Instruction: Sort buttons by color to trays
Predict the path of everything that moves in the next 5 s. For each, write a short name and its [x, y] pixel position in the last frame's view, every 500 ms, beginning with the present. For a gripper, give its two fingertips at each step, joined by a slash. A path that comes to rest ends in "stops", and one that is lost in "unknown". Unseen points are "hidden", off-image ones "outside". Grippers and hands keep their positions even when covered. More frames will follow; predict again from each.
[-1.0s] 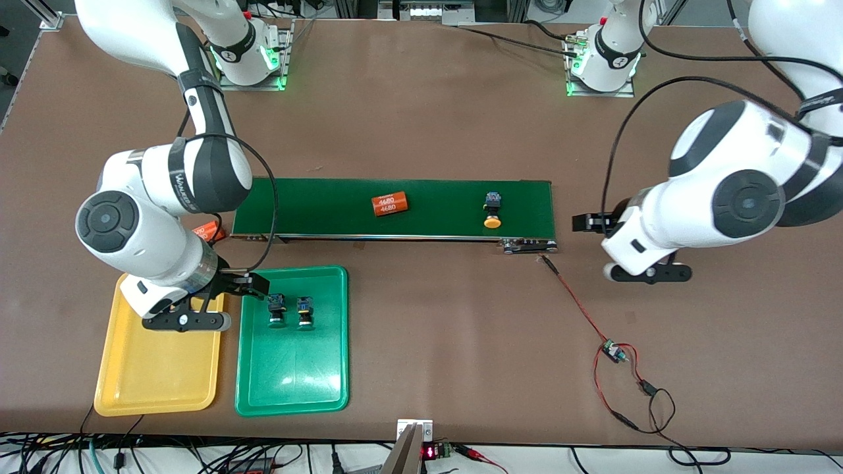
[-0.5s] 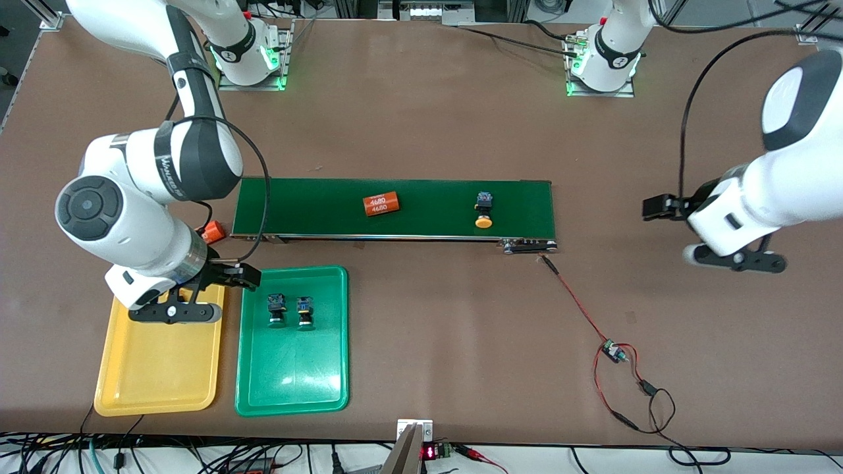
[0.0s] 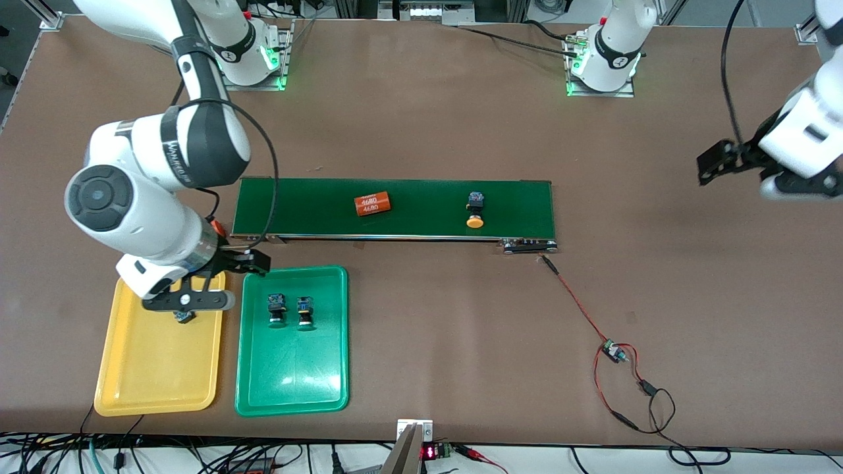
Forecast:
yellow push button with black body: [476, 211] [466, 211] [457, 211] [449, 211] [440, 210] [430, 210] [425, 209] hidden hidden hidden hidden
orange cylinder with white print: [373, 204] [364, 204] [354, 204] [345, 204] [337, 204] [328, 204] [319, 204] [310, 204] [301, 204] [293, 204] [285, 204]
robot's left gripper: [700, 182]/[756, 182] [699, 170]/[754, 171] [699, 168]/[753, 168] [700, 166]/[754, 166] [700, 166]/[754, 166] stops
robot's right gripper: [214, 273]/[260, 273] [228, 269]/[274, 268] [228, 269]/[274, 267] [231, 267]/[276, 266] [254, 257]/[298, 256] [335, 220]/[376, 220] [377, 209]/[415, 212] [391, 203]/[427, 208] [392, 204]/[420, 207] [397, 206]/[413, 209] [386, 227]/[403, 230]

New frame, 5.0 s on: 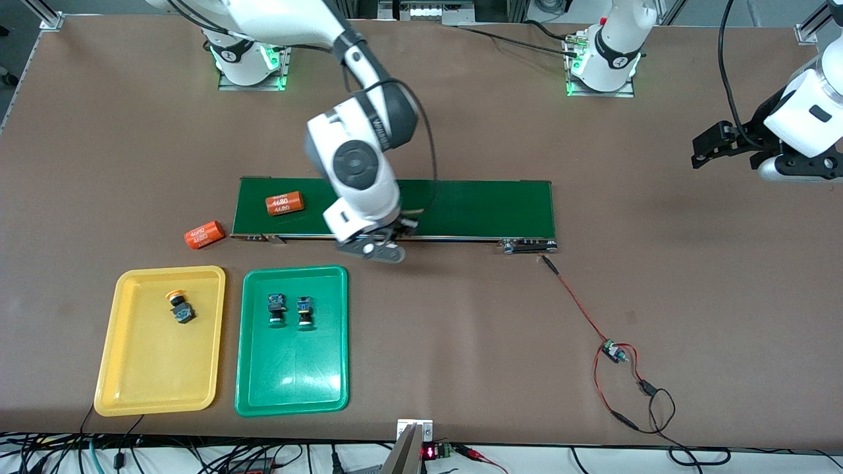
yellow push button with black body: hidden [246, 300] [196, 299] [136, 303] [131, 312] [156, 317] stops
orange cylinder with white print: [285, 204] [276, 204] [268, 203] [260, 203] [252, 203] [244, 206] [235, 210] [222, 210] [210, 211] stops
robot's right gripper: [382, 231]/[399, 234] [279, 280]/[297, 282] [184, 291]/[203, 287] [126, 299]/[143, 289] [127, 311]/[142, 300] [143, 321]/[158, 308] [121, 315]/[154, 290] [97, 282]/[138, 260] [99, 207]/[144, 194] [26, 169]/[82, 170] [29, 170]/[82, 171]

